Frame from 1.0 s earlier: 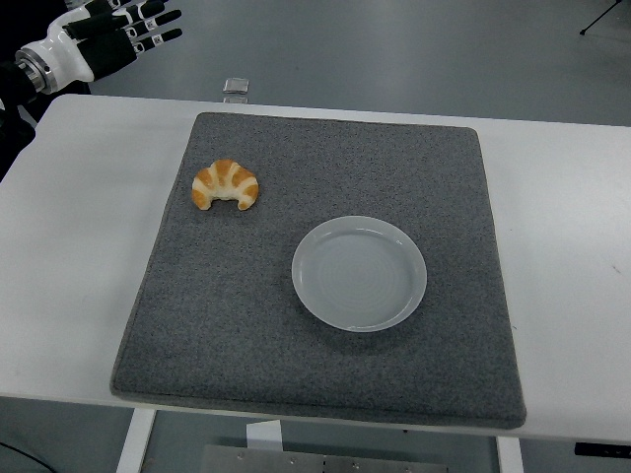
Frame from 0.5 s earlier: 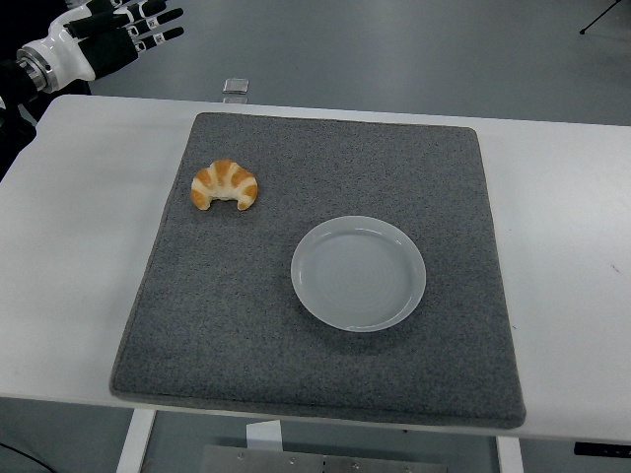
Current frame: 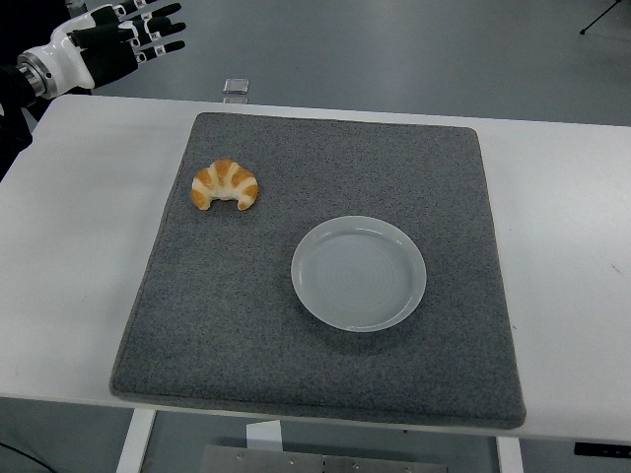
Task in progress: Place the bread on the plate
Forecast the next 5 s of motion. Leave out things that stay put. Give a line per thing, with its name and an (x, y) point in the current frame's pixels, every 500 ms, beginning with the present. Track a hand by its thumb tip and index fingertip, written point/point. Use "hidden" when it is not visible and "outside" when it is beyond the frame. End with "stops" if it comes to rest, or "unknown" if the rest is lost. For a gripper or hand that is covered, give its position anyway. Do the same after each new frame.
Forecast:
croissant: (225, 184) (225, 184) (225, 184) (225, 184) (225, 184) (225, 184) (225, 184) (230, 172) (227, 91) (277, 58) (362, 111)
white and black robot hand: (133, 33)/(161, 0) (205, 97)/(214, 41) (199, 137)/(223, 74) (201, 164)/(232, 93) (217, 202)/(252, 138) (229, 207)/(261, 146) (226, 208)/(255, 159) (232, 188)/(253, 162) (230, 111)/(252, 79) (278, 81)/(310, 47) (355, 135)/(400, 104)

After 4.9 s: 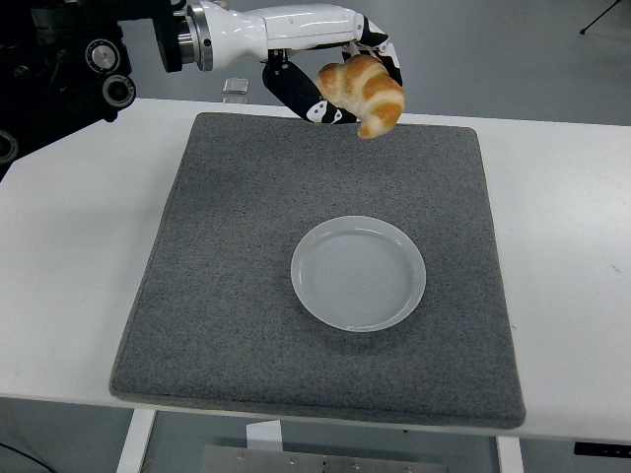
croissant: (362, 94) (361, 176) (360, 241) (362, 267) (358, 271) (359, 269) stops
white and black robot hand: (356, 119)/(401, 86) (353, 194)/(397, 172) (354, 252)/(393, 236) (357, 276)/(395, 261) (353, 280)/(390, 265) (349, 281)/(403, 250) (339, 277)/(406, 226) (338, 246)/(398, 173) (318, 159)/(351, 80) (257, 77)/(268, 18) (217, 59)/(226, 29)

